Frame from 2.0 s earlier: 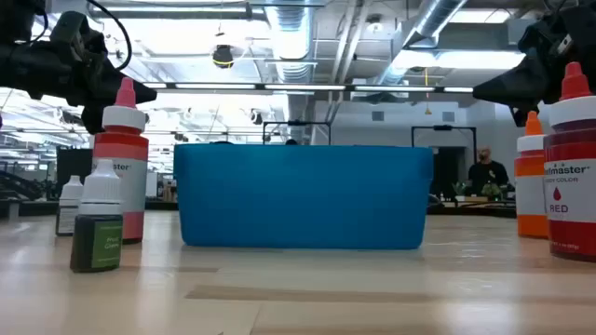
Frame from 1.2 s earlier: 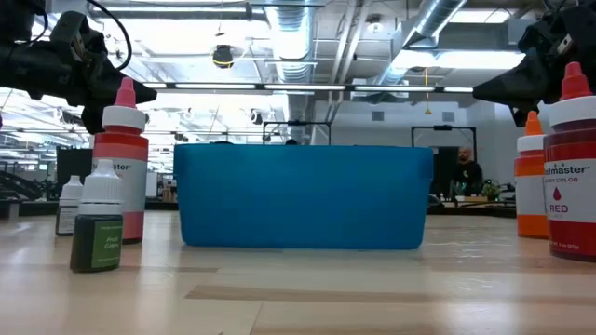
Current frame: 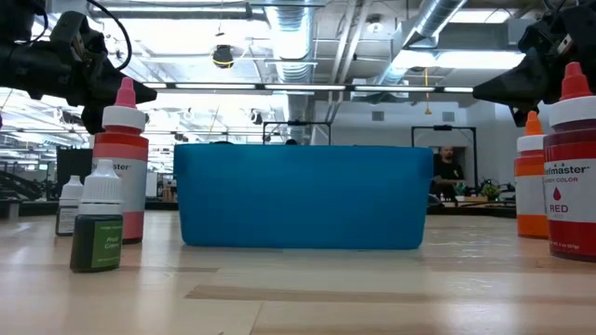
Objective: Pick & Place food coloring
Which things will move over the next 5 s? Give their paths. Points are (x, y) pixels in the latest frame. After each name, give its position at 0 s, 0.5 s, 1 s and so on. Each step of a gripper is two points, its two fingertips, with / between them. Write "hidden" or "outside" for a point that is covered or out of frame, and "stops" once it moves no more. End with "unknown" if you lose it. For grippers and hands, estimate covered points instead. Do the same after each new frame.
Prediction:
robot's left gripper: (156, 98)/(156, 98) (156, 98)/(156, 98) (160, 68)/(160, 68) (179, 41)/(179, 41) (208, 80)/(208, 80) (210, 103)/(210, 103) (209, 103)/(209, 103) (209, 106)/(214, 102) (207, 115)/(218, 110) (209, 152)/(227, 144) (207, 153)/(228, 146)

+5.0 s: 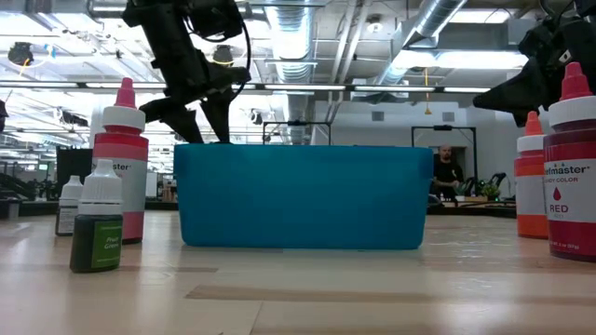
green food coloring bottle: hidden hidden hidden hidden hidden (210, 157) (242, 105) (269, 77) (293, 57) (304, 52) (306, 66)
robot's left gripper: (207, 153)/(228, 146) (198, 156)/(219, 153) (204, 179)/(225, 178) (206, 181)/(226, 181) (208, 181)/(222, 181) (207, 154)/(220, 154) (243, 95)/(254, 90) (298, 46)/(300, 32) (311, 27)/(309, 11) (298, 53)/(309, 38) (284, 62)/(299, 48)

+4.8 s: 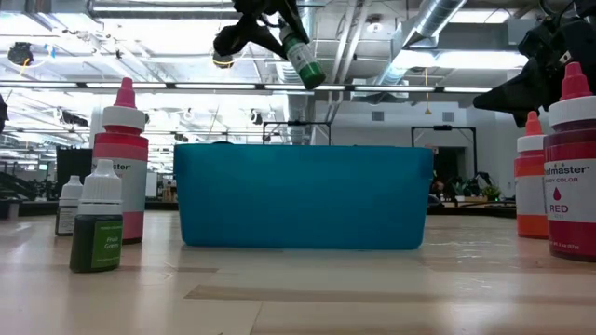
green food coloring bottle: (300, 57) (315, 79) (335, 119) (321, 147) (291, 163) hidden hidden hidden hidden hidden hidden
robot's left gripper: (293, 58)/(307, 43) (303, 68)/(317, 54) (330, 119)/(343, 111) (330, 137)/(340, 134) (282, 153)/(291, 154) (273, 153)/(283, 155) (262, 168)/(273, 173) (264, 170)/(277, 175) (260, 171)/(272, 176) (260, 170)/(272, 176) (253, 171)/(265, 177)
robot's right gripper: (474, 104)/(474, 104) (474, 105)/(474, 105) (475, 109)/(475, 110) (476, 115)/(476, 115) (477, 119)/(477, 119) (479, 123)/(479, 124) stops

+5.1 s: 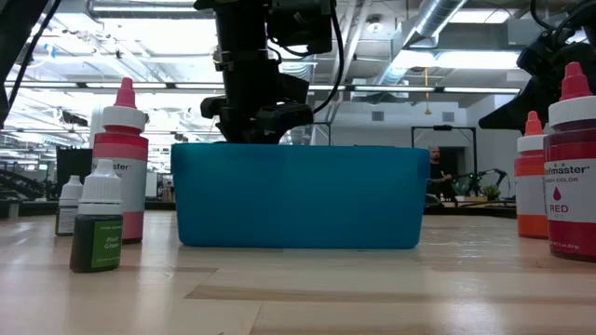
robot's left gripper: (253, 171)/(265, 178) (249, 168)/(269, 179) (259, 123)/(279, 131) (335, 65)/(357, 57) (344, 81)/(367, 64) (341, 137)/(365, 128) (335, 156)/(359, 153) (338, 161)/(363, 157) (336, 172)/(360, 170) (341, 171)/(353, 170) (340, 170)/(351, 170)

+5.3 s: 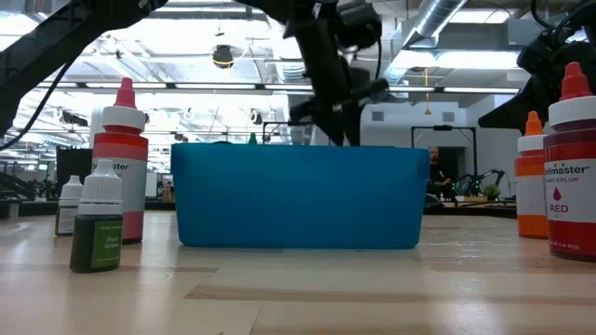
black food coloring bottle: (351, 164) (338, 107) (321, 62) (301, 32) (281, 13) (269, 17) (252, 69) (248, 116) (248, 159) (247, 182) (247, 186)
robot's left gripper: (347, 146)/(356, 144) (333, 87)/(341, 84) (314, 42)/(322, 35) (292, 15)/(301, 6) outside outside (238, 47)/(252, 44) (238, 109)/(254, 108) (241, 144)/(257, 144) (238, 155)/(254, 156) (238, 154)/(256, 155)

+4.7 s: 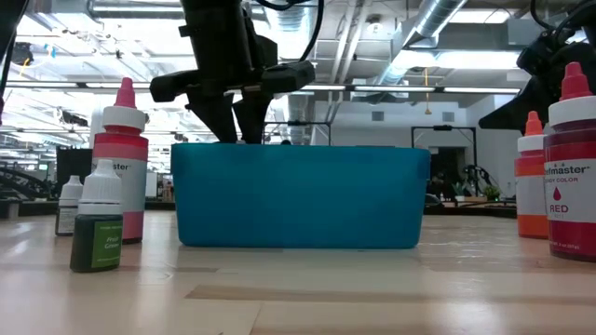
robot's left gripper: (239, 154)/(254, 155) (237, 154)/(257, 155) (233, 151)/(256, 152) (228, 104)/(251, 104) (216, 54)/(236, 54) (201, 74)/(220, 74) (194, 99)/(208, 89) (173, 106)/(181, 92) (157, 96)/(158, 81) (144, 111)/(142, 96) (135, 129)/(134, 115)
robot's right gripper: (480, 125)/(479, 125) (480, 125)/(479, 125) (480, 125)/(479, 125) (476, 114)/(476, 115) (475, 113)/(475, 114) (475, 113)/(475, 114) (471, 97)/(471, 98) (469, 89)/(469, 89) (469, 62)/(468, 63) (470, 59)/(470, 60) (466, 36)/(466, 37)

